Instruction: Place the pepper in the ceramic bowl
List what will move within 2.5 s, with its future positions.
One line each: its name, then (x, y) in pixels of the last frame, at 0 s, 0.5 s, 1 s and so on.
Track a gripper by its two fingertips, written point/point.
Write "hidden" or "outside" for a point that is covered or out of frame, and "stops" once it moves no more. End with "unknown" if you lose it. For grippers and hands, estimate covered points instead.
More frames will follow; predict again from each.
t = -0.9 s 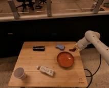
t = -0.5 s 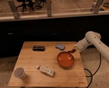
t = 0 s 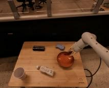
dark red pepper: (68, 54) (66, 55) (65, 56) (65, 57) (64, 58) (64, 60)
robot's right gripper: (69, 54)/(68, 54) (65, 56)/(65, 55) (65, 57)/(65, 56) (66, 59)/(63, 54) (68, 61)/(61, 52) (68, 61)/(61, 52)

